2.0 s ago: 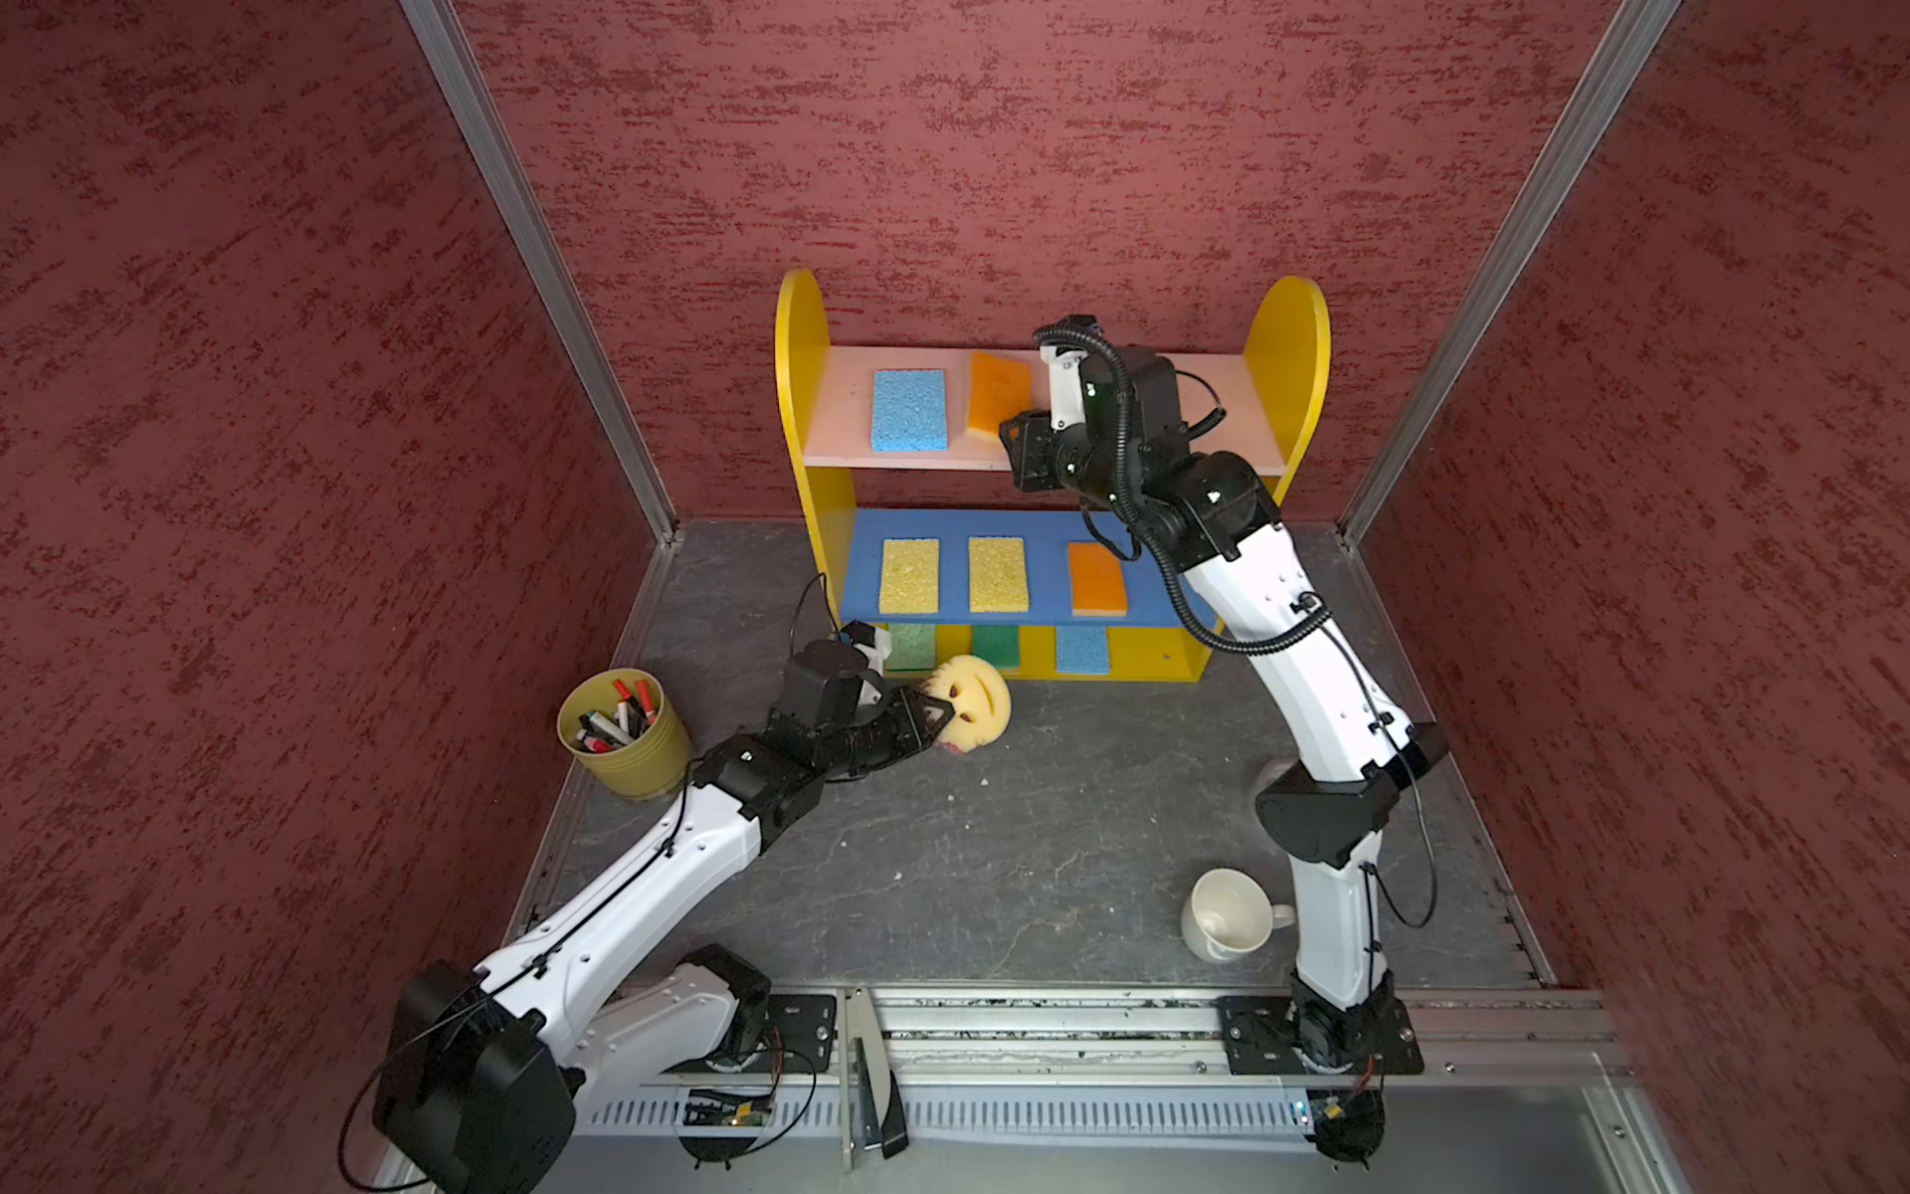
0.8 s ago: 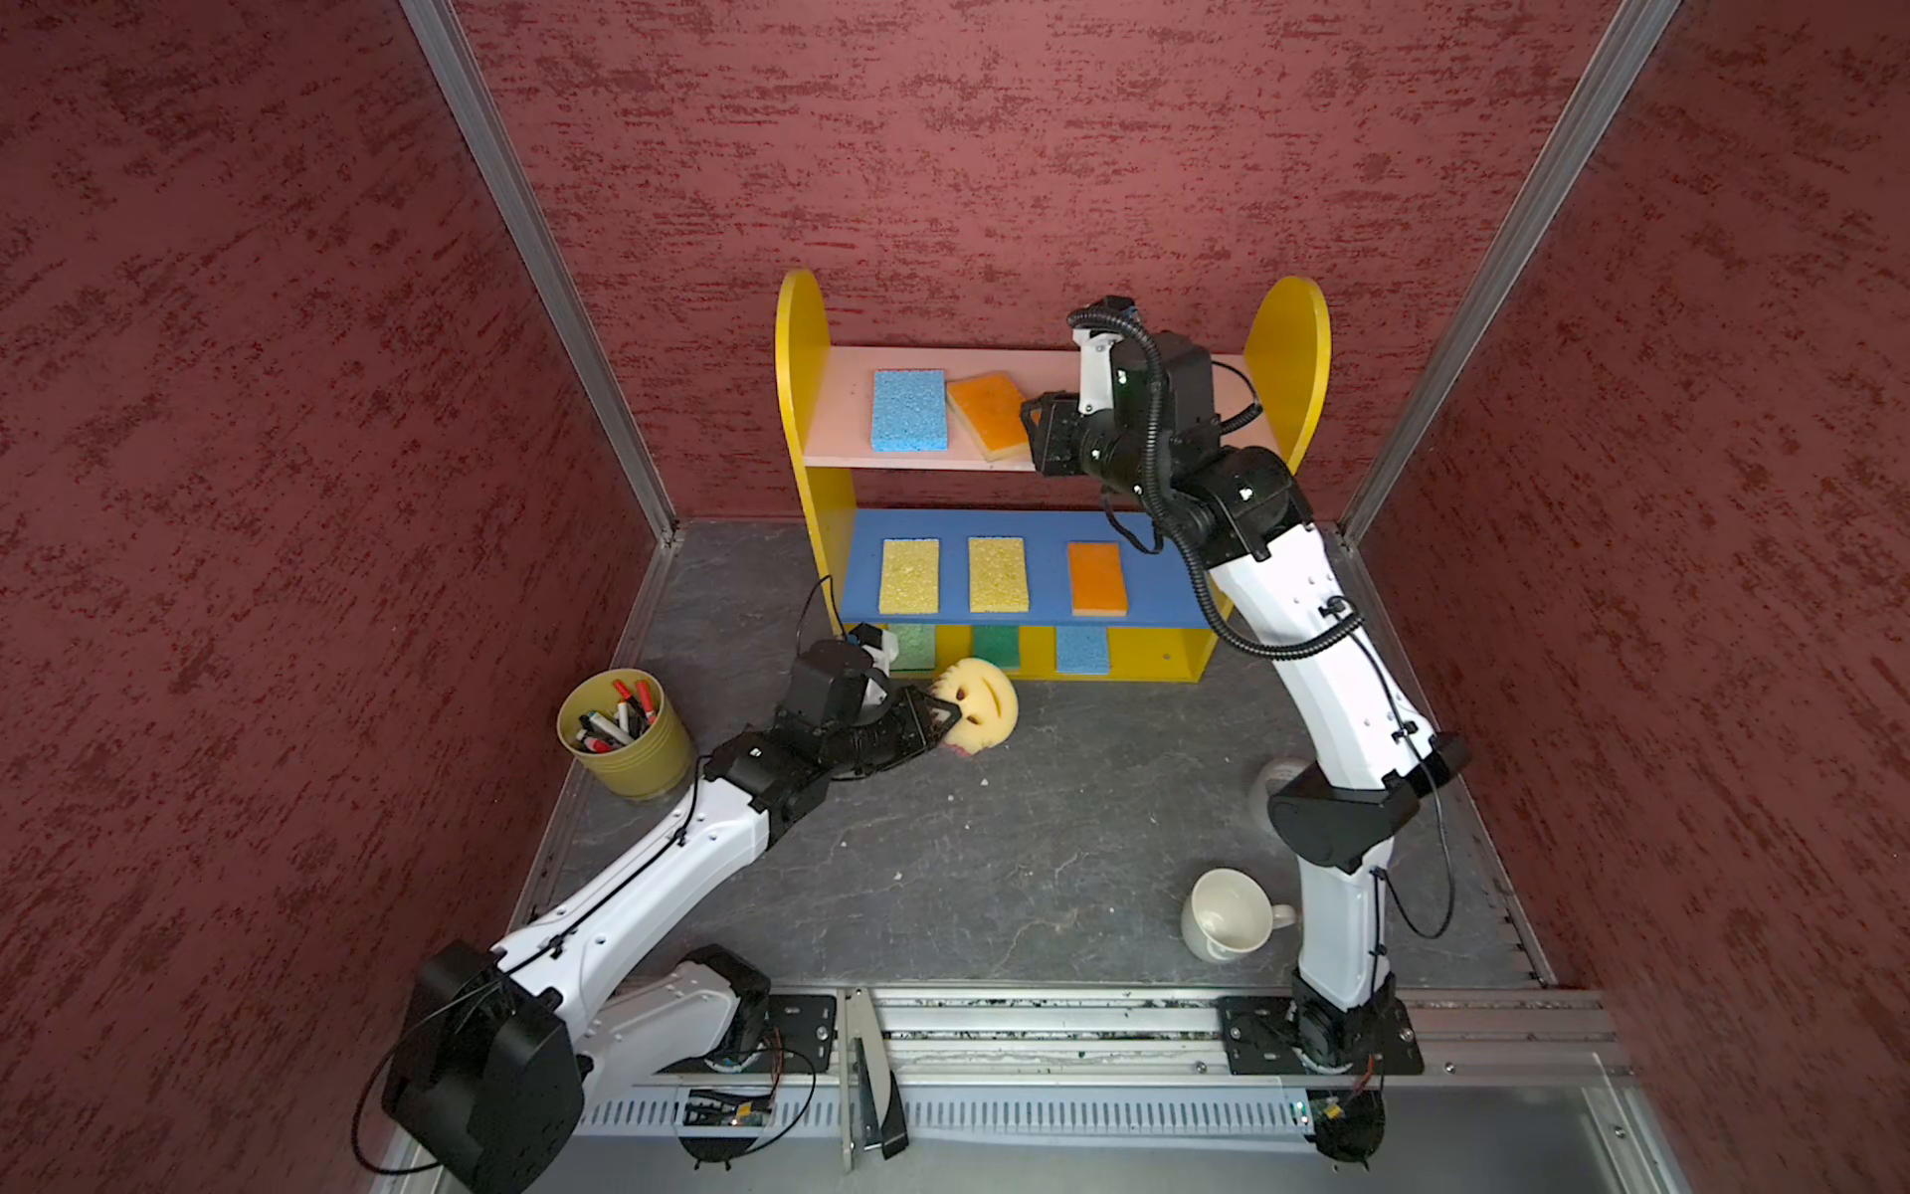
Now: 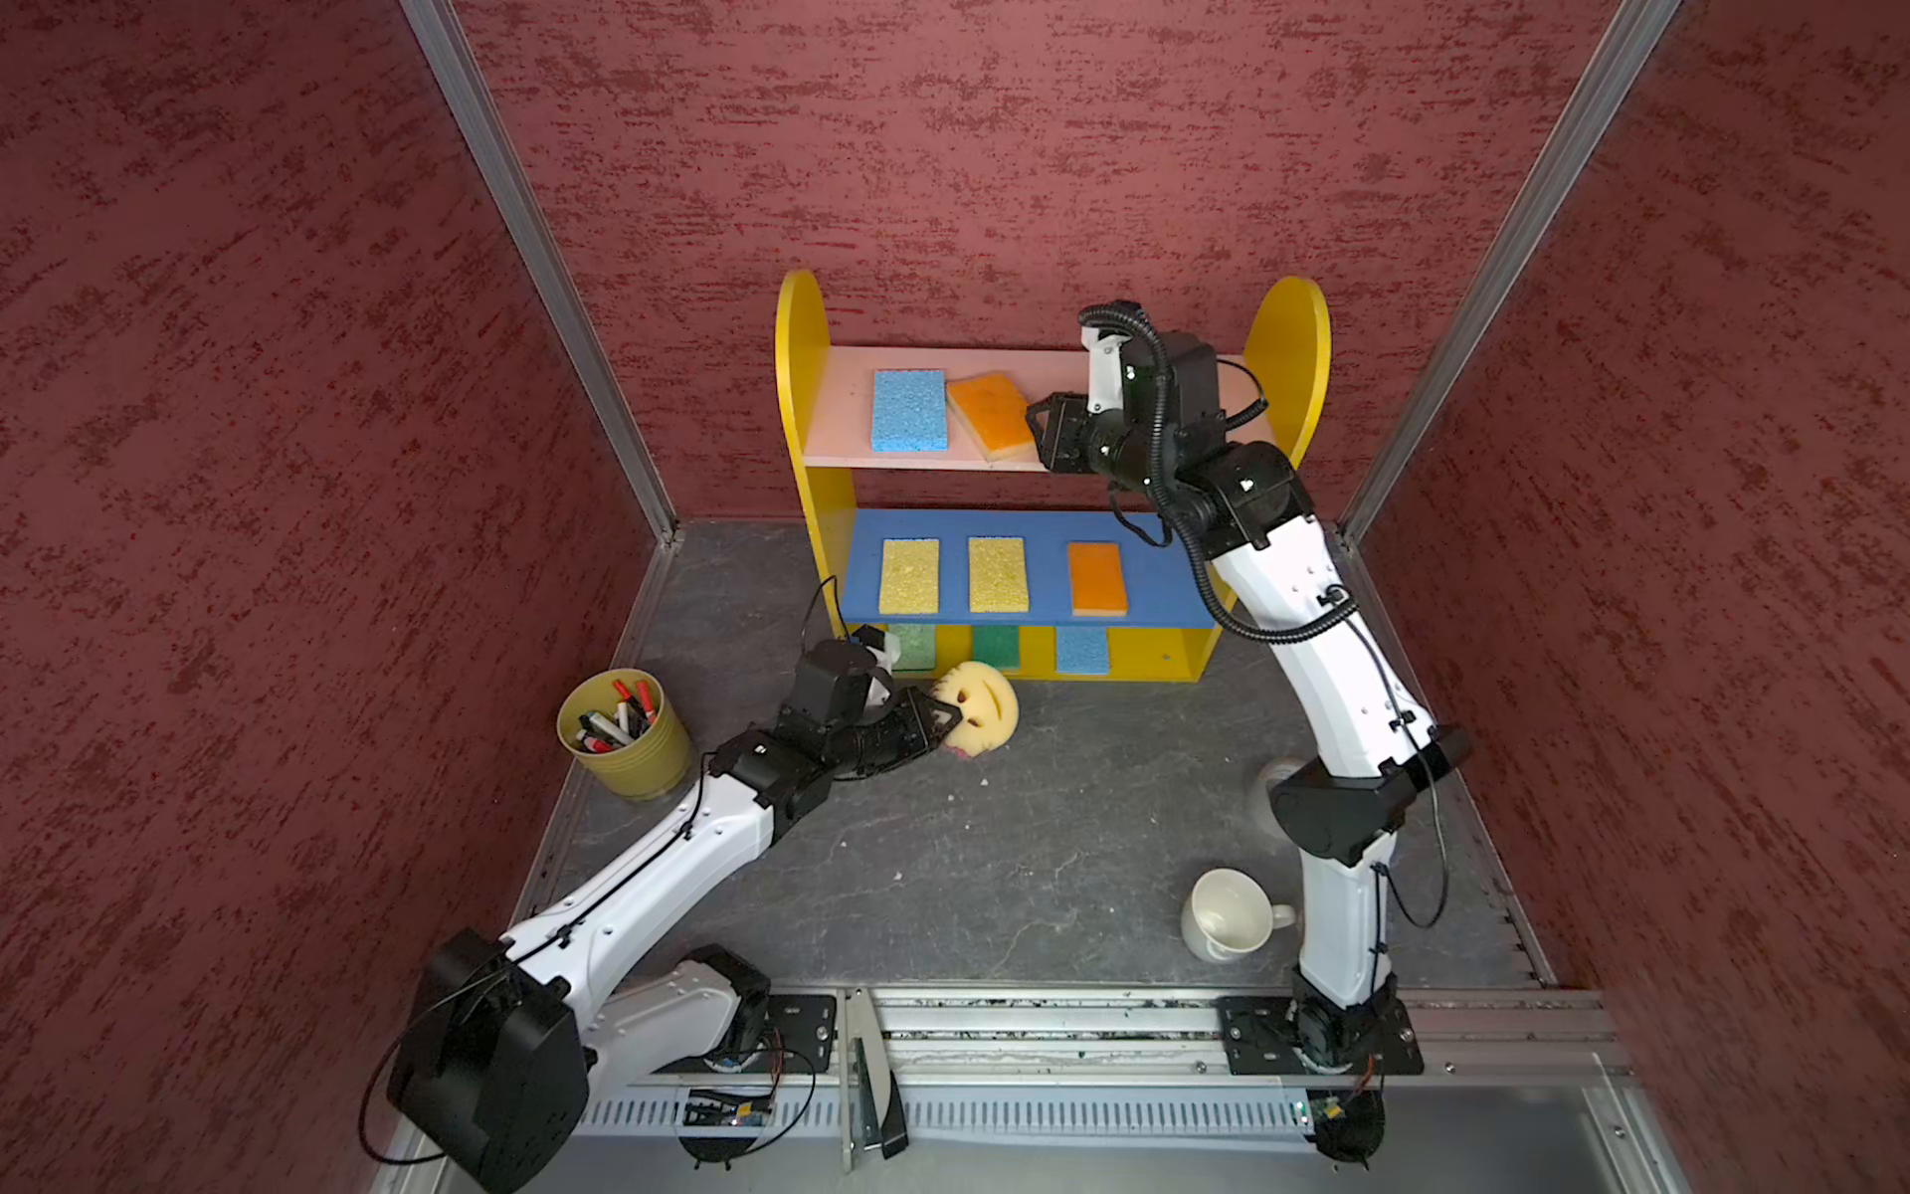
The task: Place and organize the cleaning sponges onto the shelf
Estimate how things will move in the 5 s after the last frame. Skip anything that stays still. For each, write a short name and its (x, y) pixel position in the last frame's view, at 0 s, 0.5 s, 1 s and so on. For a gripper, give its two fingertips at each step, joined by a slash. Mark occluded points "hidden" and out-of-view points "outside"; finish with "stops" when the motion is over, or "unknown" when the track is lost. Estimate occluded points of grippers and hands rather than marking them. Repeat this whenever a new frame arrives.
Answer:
robot's right gripper: (1034, 410)/(1064, 412) (1033, 416)/(1043, 417) (1040, 421)/(1040, 421) (1068, 428)/(1068, 428) (1075, 425)/(1075, 425) (1064, 415)/(1079, 422) (1048, 423)/(1070, 433) (1043, 424)/(1069, 435) (1025, 438)/(1057, 446) (1033, 439)/(1033, 439) (945, 462)/(945, 462)

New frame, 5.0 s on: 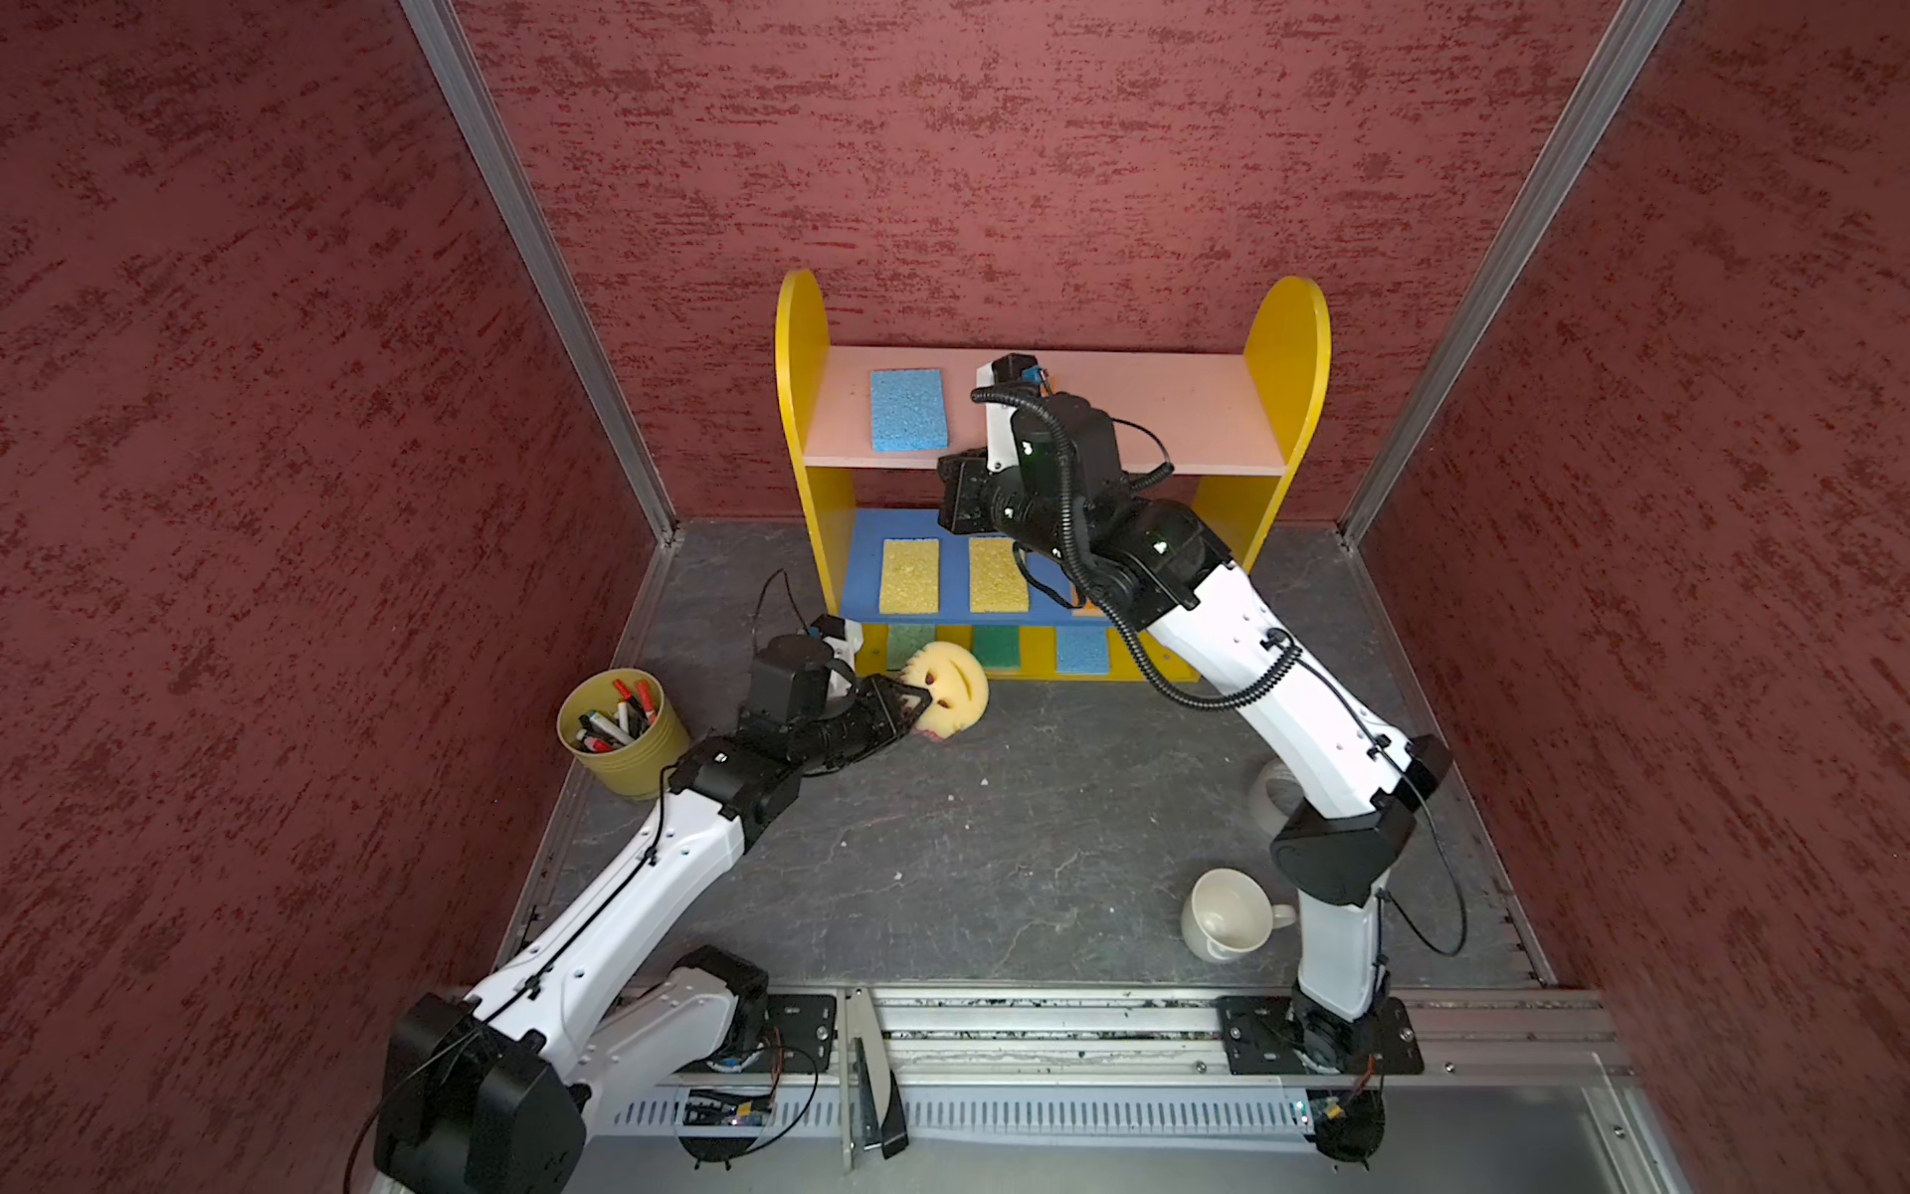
round yellow smiley sponge: (943, 690) (939, 694) (937, 696) (937, 696) (937, 696) (948, 662) (966, 607) (985, 552) (1004, 546) (1124, 412) (1143, 388)
robot's left gripper: (918, 704)/(929, 697) (913, 708)/(924, 701) (912, 709)/(923, 702) (911, 709)/(922, 701) (911, 708)/(922, 701) (909, 696)/(920, 689) (914, 586)/(925, 580) (958, 569)/(965, 563) (974, 568)/(987, 556) (901, 551)/(944, 532) (802, 590)/(859, 569)
robot's right gripper: (945, 462)/(945, 462) (1004, 474)/(1004, 474) (1028, 457)/(1028, 457) (1019, 451)/(1019, 451) (1016, 446)/(1016, 446) (1011, 460)/(1011, 460) (1007, 513)/(1036, 510) (1025, 546)/(1067, 539) (1035, 552)/(1035, 552) (1165, 421)/(1165, 421) (1163, 381)/(1164, 381)

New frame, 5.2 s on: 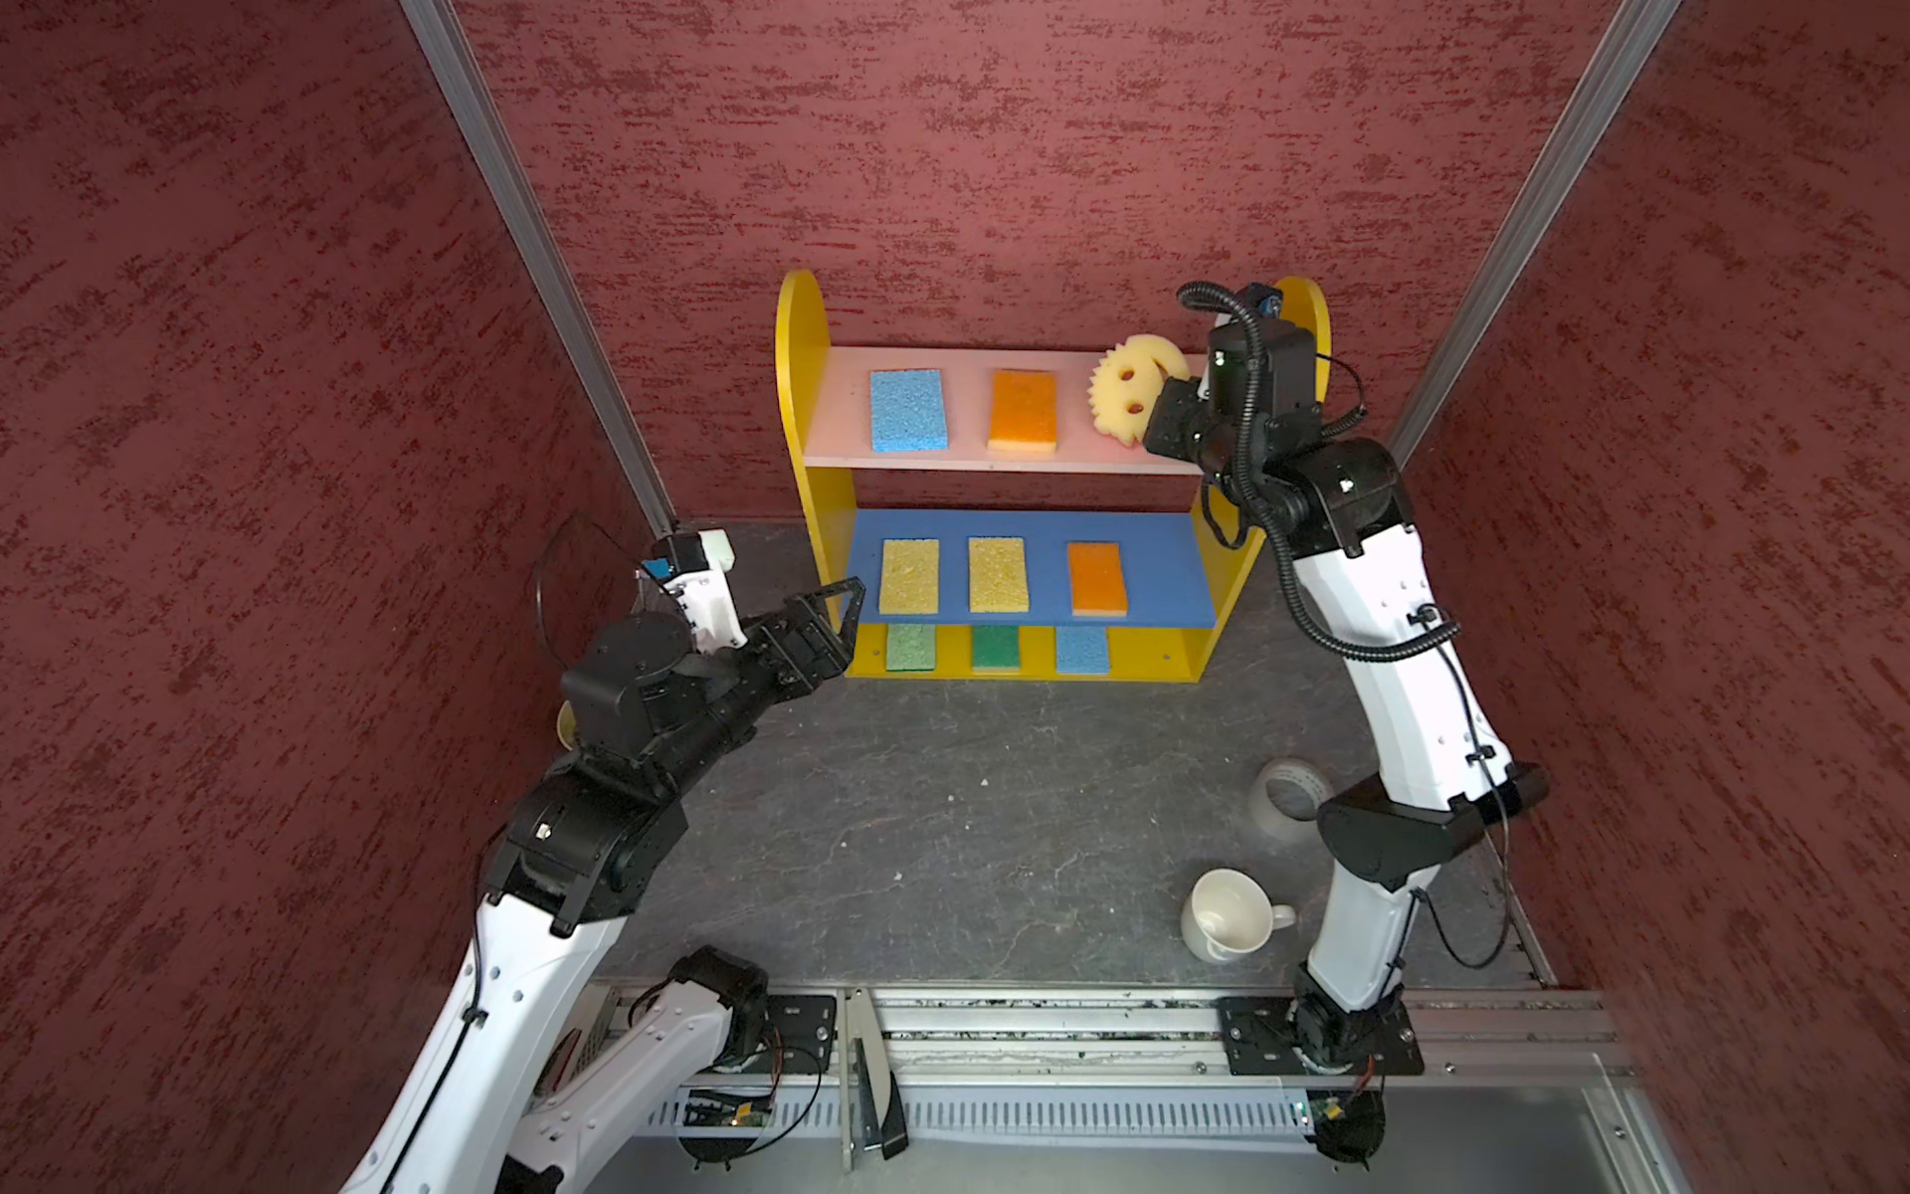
robot's left gripper: (800, 609)/(859, 585) (808, 620)/(866, 592) (810, 622)/(866, 592) (814, 624)/(868, 594) (829, 612)/(875, 585) (865, 544)/(886, 532) (887, 498)/(899, 491) (890, 479)/(899, 474) (902, 463)/(902, 463) (895, 452)/(896, 452) (890, 452)/(891, 452)
robot's right gripper: (1181, 396)/(1182, 396) (1188, 403)/(1191, 404) (1182, 404)/(1188, 407) (1177, 400)/(1206, 411) (1200, 401)/(1208, 404) (1180, 448)/(1180, 448) (1164, 446)/(1164, 446) (1157, 449)/(1157, 449) (1181, 464)/(1181, 464) stops

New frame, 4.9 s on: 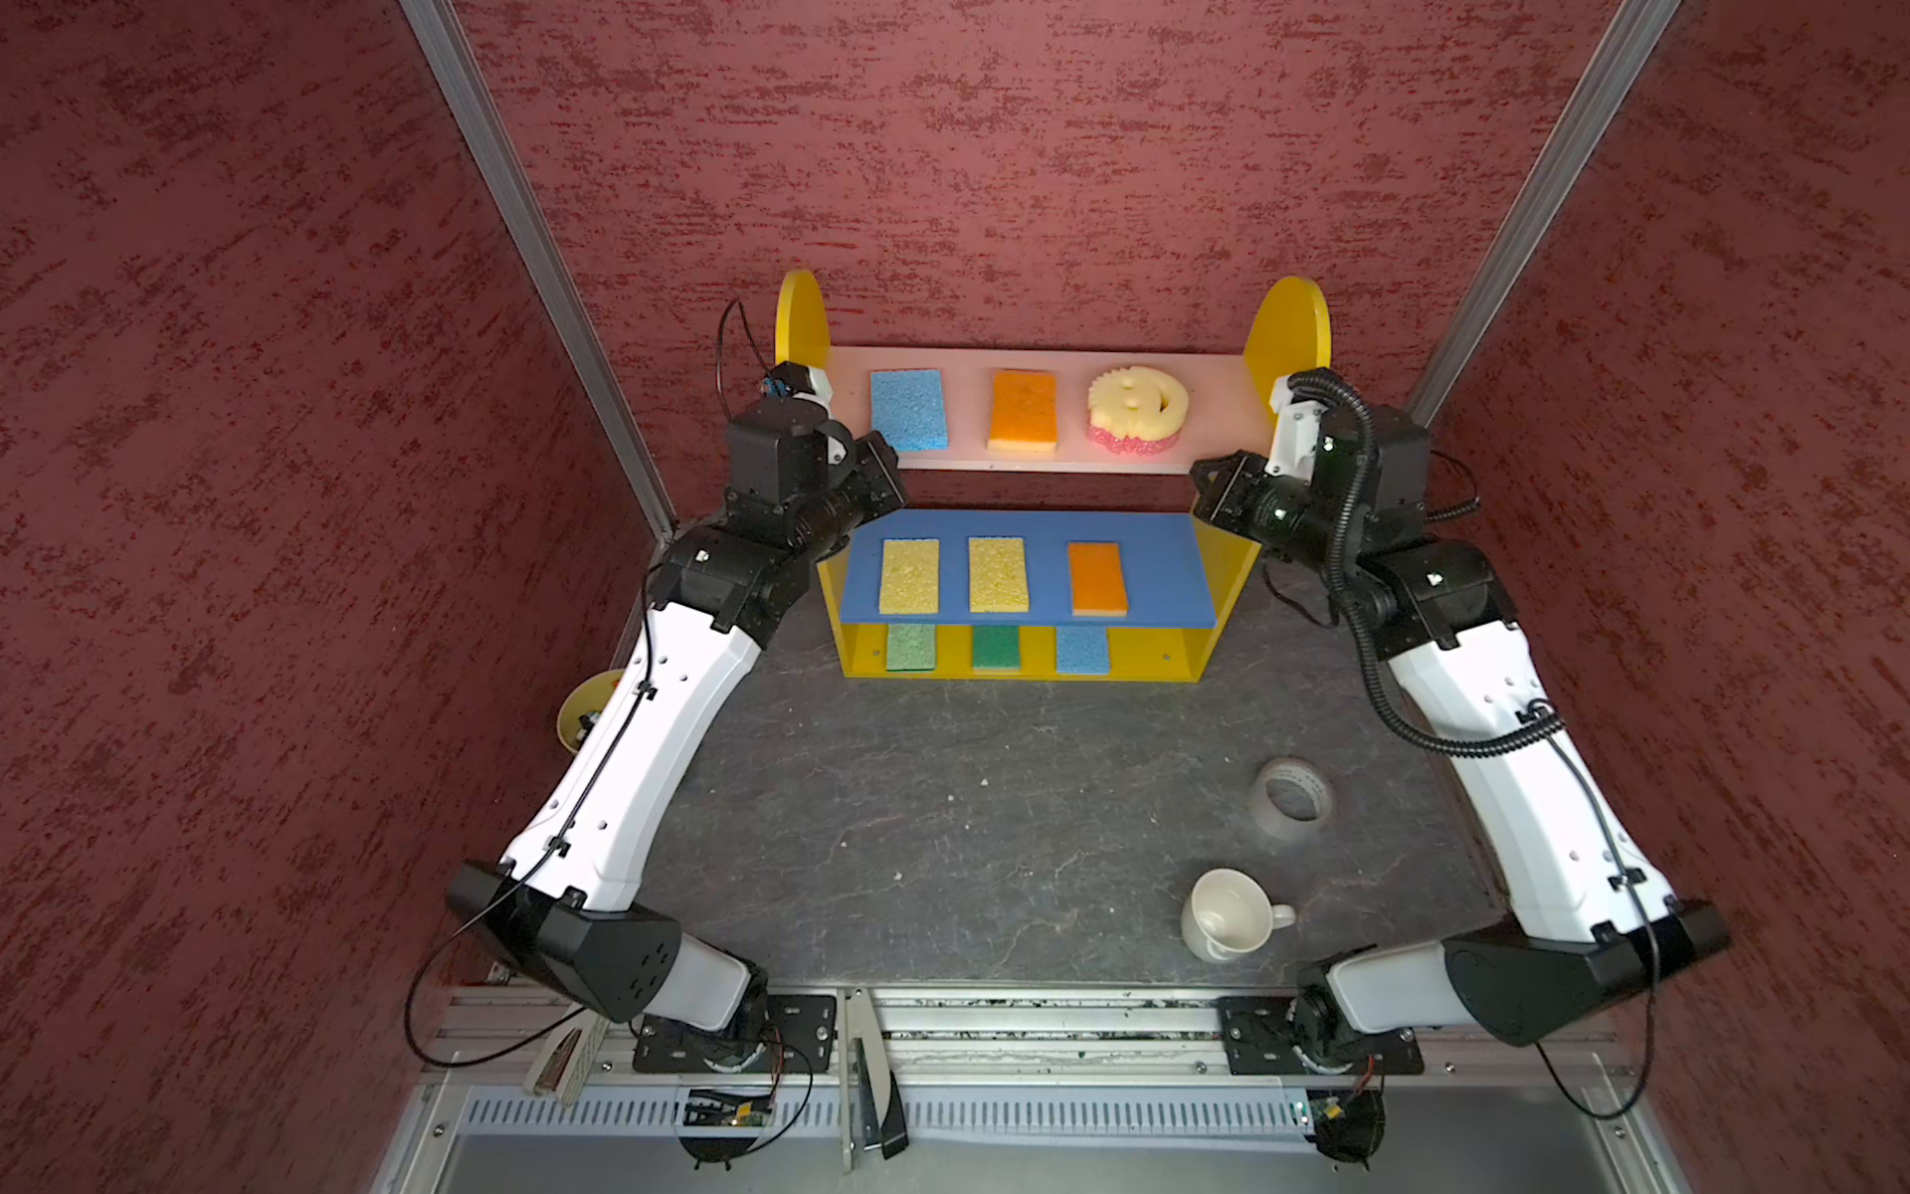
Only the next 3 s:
robot's left gripper: (892, 453)/(893, 453) (891, 455)/(892, 455) (884, 447)/(884, 447) (878, 443)/(880, 442) (875, 481)/(948, 459) (778, 616)/(867, 610) (726, 700)/(803, 692)
robot's right gripper: (1195, 467)/(1195, 467) (1196, 473)/(1196, 473) (1199, 482)/(1199, 482) (1200, 487)/(1200, 487) (1184, 522)/(1228, 534) (1210, 668)/(1289, 679) (1261, 701)/(1338, 722)

